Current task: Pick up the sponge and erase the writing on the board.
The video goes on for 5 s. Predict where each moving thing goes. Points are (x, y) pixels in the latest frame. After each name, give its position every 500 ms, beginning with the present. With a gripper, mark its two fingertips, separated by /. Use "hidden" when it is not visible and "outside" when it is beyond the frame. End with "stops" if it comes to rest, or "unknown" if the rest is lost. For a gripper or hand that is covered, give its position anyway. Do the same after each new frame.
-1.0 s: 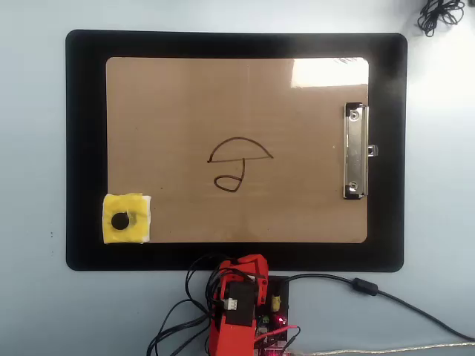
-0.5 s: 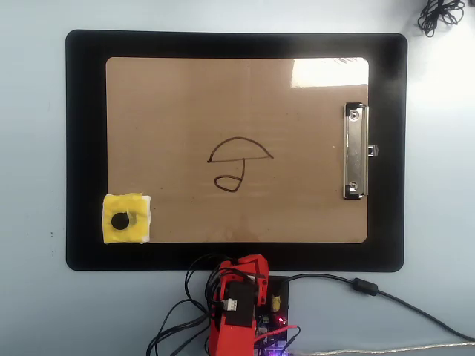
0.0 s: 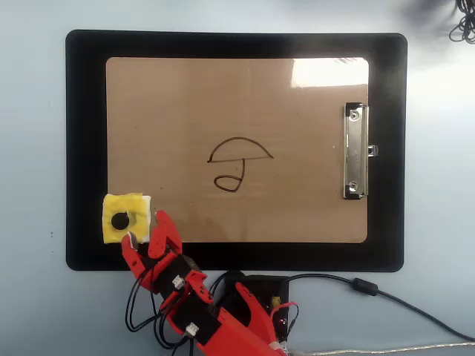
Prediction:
yellow sponge with black knob: (126, 219) (126, 219) (148, 211) (169, 202) (234, 183) (268, 176) (258, 183) (267, 175) (255, 183) (242, 197) (237, 205)
red robot gripper: (129, 234)/(160, 211) (108, 225)/(132, 201) (131, 210)/(153, 193) (154, 195)/(174, 185) (224, 171)/(243, 169) (261, 160)/(278, 162) (254, 165)/(267, 167) (264, 155)/(277, 158) (253, 165)/(265, 167) (239, 180)/(252, 181) (232, 187)/(245, 188)

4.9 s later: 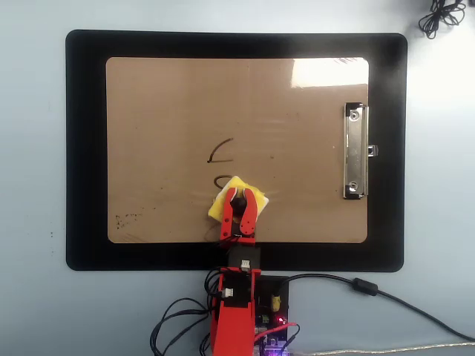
yellow sponge with black knob: (238, 205) (230, 203) (219, 187) (220, 212) (235, 205) (229, 146) (227, 154) (226, 163) (223, 171) (189, 192) (138, 217)
red robot gripper: (234, 188)/(246, 188) (224, 186)/(237, 186) (210, 169)/(223, 168) (212, 196)/(224, 194) (228, 189)/(240, 188) (220, 128)/(233, 126) (218, 136)/(231, 135) (216, 145)/(230, 143) (213, 153)/(226, 152) (174, 179)/(187, 173) (115, 209)/(128, 195)

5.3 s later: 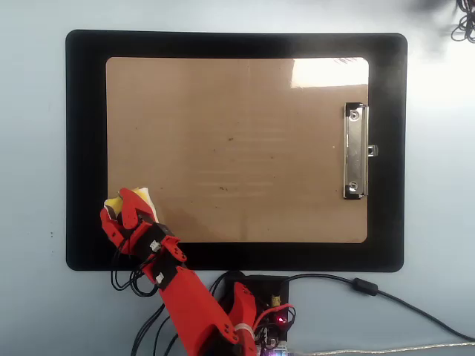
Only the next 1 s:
red robot gripper: (105, 208)/(122, 188) (185, 244)/(200, 235) (233, 266)/(246, 263)

